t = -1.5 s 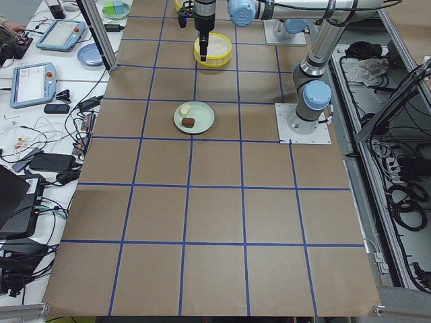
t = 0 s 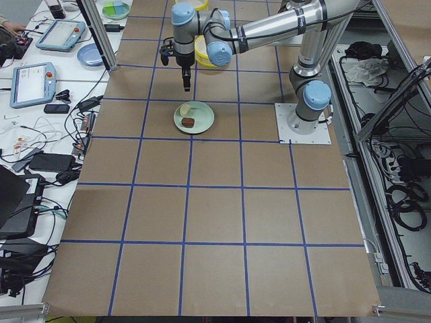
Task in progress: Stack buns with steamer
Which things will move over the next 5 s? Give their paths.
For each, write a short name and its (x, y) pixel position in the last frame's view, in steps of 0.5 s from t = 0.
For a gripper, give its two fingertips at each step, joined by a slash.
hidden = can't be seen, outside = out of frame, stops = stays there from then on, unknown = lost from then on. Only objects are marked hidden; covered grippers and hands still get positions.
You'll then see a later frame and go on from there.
pale yellow bun: (185, 109) (185, 109) (185, 109) (185, 109) (185, 109) (185, 109) (183, 99) (181, 82) (190, 63) (204, 42) (205, 43)
robot's left gripper: (188, 91)/(187, 78) (182, 106)/(181, 92) (181, 113)/(181, 100) (183, 114)/(182, 101) (184, 114)/(184, 102) (187, 115)/(187, 107) (187, 110)/(187, 108) (181, 92)/(181, 90) (191, 55)/(191, 54) (205, 42)/(205, 41) (217, 46)/(216, 45)

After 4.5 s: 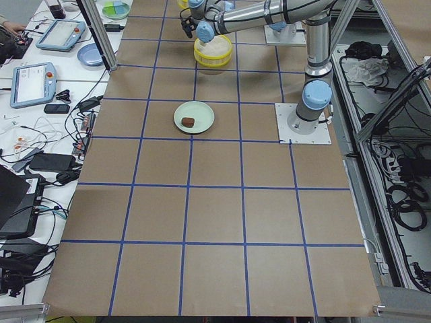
brown bun: (188, 122) (188, 122) (188, 122) (188, 122) (188, 122) (188, 122) (188, 122) (188, 122) (190, 120) (189, 109) (185, 94)
yellow steamer tier: (193, 2) hidden hidden hidden (211, 29) (211, 31) (211, 34) (211, 36) (213, 39) stops
robot's left gripper: (206, 42)/(205, 41) (217, 46)/(216, 45) (218, 50)/(214, 43) (205, 55)/(201, 43) (184, 76)/(186, 64) (177, 100)/(181, 88) (177, 115)/(181, 103) (180, 125)/(185, 111) (189, 123)/(190, 115) (185, 115)/(186, 113) (179, 97)/(179, 94)
robot's right gripper: outside outside outside (207, 7)/(207, 6) (209, 19)/(209, 18) (211, 25)/(211, 24) (210, 26)/(210, 25) (208, 27)/(208, 26) (209, 30)/(209, 29) (209, 31)/(209, 30) (205, 29)/(205, 28)

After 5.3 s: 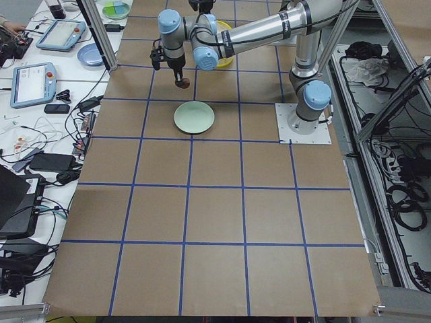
brown bun: (182, 83) (184, 75) (186, 68) (188, 64) (190, 59) (198, 52) (209, 44) (220, 37) (218, 40) (215, 43) (215, 43)
robot's left gripper: (181, 86)/(180, 84) (183, 76)/(183, 74) (184, 72)/(184, 71) (185, 73)/(185, 71) (188, 63)/(187, 61) (203, 40)/(202, 38) (216, 32)/(216, 31) (219, 39)/(219, 37) (219, 42)/(215, 31) (206, 35)/(208, 20) (195, 48)/(197, 35)
robot's right gripper: (205, 29)/(204, 28) (206, 30)/(205, 29) (207, 32)/(206, 31) (208, 33)/(205, 28) (199, 19)/(196, 9) outside outside outside stops

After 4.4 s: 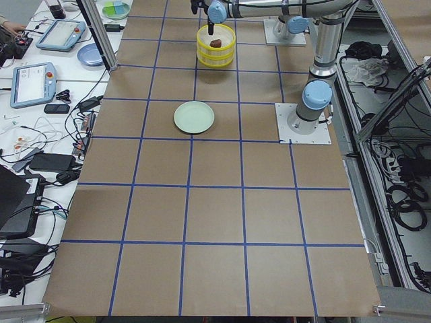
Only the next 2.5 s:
robot's left gripper: (211, 35)/(212, 21) (197, 46)/(200, 33) (195, 54)/(195, 42) (198, 56)/(198, 43) (204, 52)/(203, 39) (207, 52)/(207, 39)

